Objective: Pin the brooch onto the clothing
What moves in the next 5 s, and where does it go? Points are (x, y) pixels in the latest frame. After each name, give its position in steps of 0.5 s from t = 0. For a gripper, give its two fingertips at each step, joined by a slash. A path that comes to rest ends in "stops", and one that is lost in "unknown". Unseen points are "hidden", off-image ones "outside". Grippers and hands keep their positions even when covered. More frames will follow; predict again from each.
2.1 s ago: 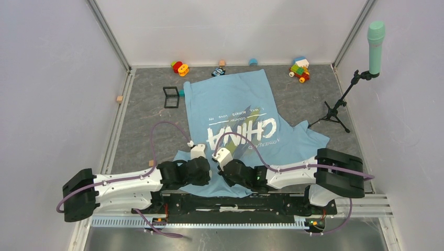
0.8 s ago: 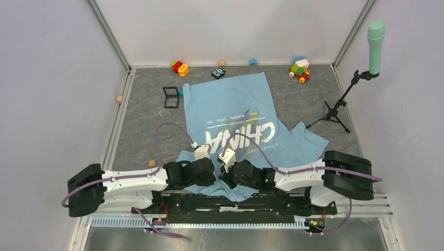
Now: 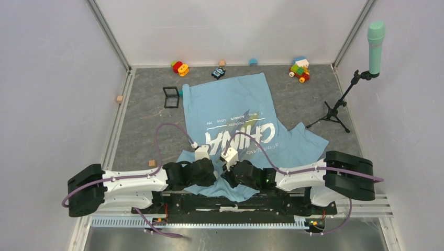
robot's right gripper: (221, 174)/(221, 174) (219, 176)/(219, 176) (218, 179)/(218, 179) (217, 181)/(217, 181) (216, 183)/(216, 183) (217, 187)/(220, 183) (227, 187)/(234, 173) (223, 183)/(229, 171) (222, 178)/(222, 178) (220, 181)/(220, 181) (219, 184)/(219, 184)

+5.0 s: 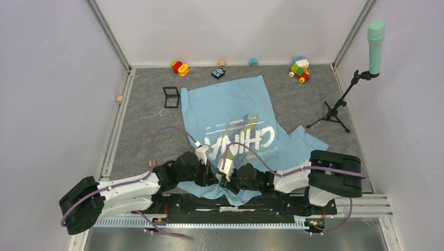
robot's left gripper: (218, 181)/(218, 181) (220, 179)/(220, 179) (220, 183)/(220, 183) (222, 185)/(222, 185) (222, 186)/(222, 186) (222, 187)/(222, 187) (221, 188)/(221, 188) (221, 189)/(221, 189) (222, 189)/(222, 189) (223, 182)/(223, 182) (229, 170)/(229, 170)
robot's right gripper: (219, 184)/(219, 184) (221, 184)/(225, 171) (231, 182)/(233, 167) (229, 186)/(229, 175) (225, 183)/(224, 177) (224, 183)/(224, 180) (223, 185)/(223, 182) (223, 186)/(223, 182) (223, 187)/(222, 183) (228, 185)/(226, 169) (232, 175)/(232, 152)

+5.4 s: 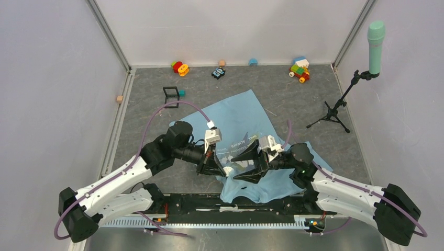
round brooch: (228, 171) (227, 172) (226, 171) (225, 170) (225, 167) (226, 162) (227, 165) (229, 193) (231, 220) stops
robot's left gripper: (226, 175)/(226, 175) (225, 176)/(225, 176) (225, 176)/(225, 176) (223, 177)/(223, 177) (224, 173)/(224, 173) (225, 168)/(225, 168) (225, 166)/(225, 166) (214, 152)/(224, 163) (175, 152)/(193, 147) (172, 152)/(187, 147) (181, 140)/(187, 138)
robot's right gripper: (233, 177)/(231, 160) (228, 178)/(226, 170) (226, 174)/(226, 173) (224, 174)/(224, 173) (224, 168)/(224, 168) (226, 164)/(227, 163) (227, 162)/(227, 161) (235, 154)/(247, 141) (259, 137)/(275, 131) (261, 126)/(273, 123) (258, 119)/(258, 119)

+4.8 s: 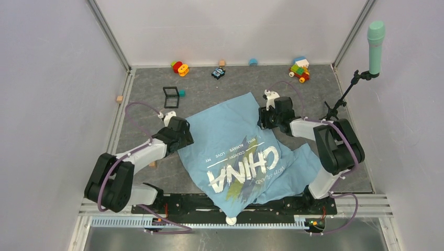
blue printed T-shirt: (246, 155) (244, 138) (240, 93) (246, 104) (254, 129) (258, 124) (259, 122) (257, 123) (252, 128) (248, 131) (248, 132)
round brooch: (231, 220) (226, 196) (215, 137) hidden (232, 201) (238, 160) (239, 145) (238, 146) (229, 152) (222, 157) (222, 156)
robot's left gripper: (176, 145)/(190, 140) (184, 138)/(184, 138) (178, 71)/(178, 71) (134, 67)/(134, 67) (162, 50)/(162, 50) (207, 84)/(220, 84) (203, 97)/(216, 96) (211, 140)/(224, 138) (189, 147)/(202, 139) (175, 139)/(190, 130) (213, 133)/(227, 130)
robot's right gripper: (259, 123)/(267, 121) (261, 115)/(261, 115) (300, 63)/(300, 63) (370, 63)/(370, 63) (354, 44)/(354, 44) (272, 83)/(289, 78) (266, 97)/(283, 92) (254, 145)/(270, 139) (238, 162)/(252, 155) (241, 152)/(256, 145) (301, 132)/(317, 137)

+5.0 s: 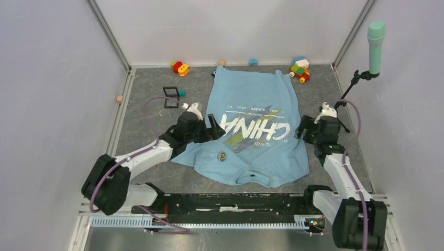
robot's left gripper: (209, 135)/(224, 131) (207, 133)/(220, 128) (205, 134)/(217, 128) (202, 135)/(215, 129) (202, 135)/(215, 131) (226, 132)/(240, 139) (266, 167)/(275, 180) (268, 165)/(275, 172) (264, 179)/(264, 179) (262, 188)/(262, 188) (260, 189)/(260, 189)
robot's right gripper: (296, 130)/(313, 135) (301, 141)/(313, 145) (293, 138)/(302, 140) (310, 133)/(310, 133) (316, 134)/(335, 143) (315, 141)/(333, 151) (317, 143)/(335, 153) (316, 142)/(334, 152) (303, 139)/(320, 146) (300, 145)/(303, 146) (322, 129)/(322, 129)

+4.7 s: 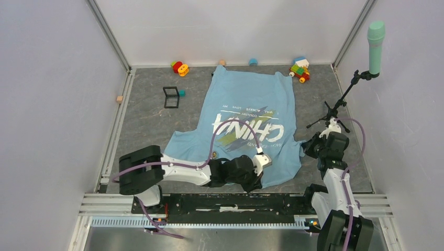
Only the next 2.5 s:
robot's left gripper: (262, 187)/(262, 187) (260, 191)/(260, 191) (258, 191)/(264, 203) (244, 155)/(256, 167) (168, 112)/(186, 108) (146, 112)/(166, 107)
robot's right gripper: (303, 144)/(303, 144) (325, 134)/(325, 134) (321, 134)/(333, 138) (323, 120)/(344, 127) (315, 104)/(338, 106) (308, 115)/(330, 115)

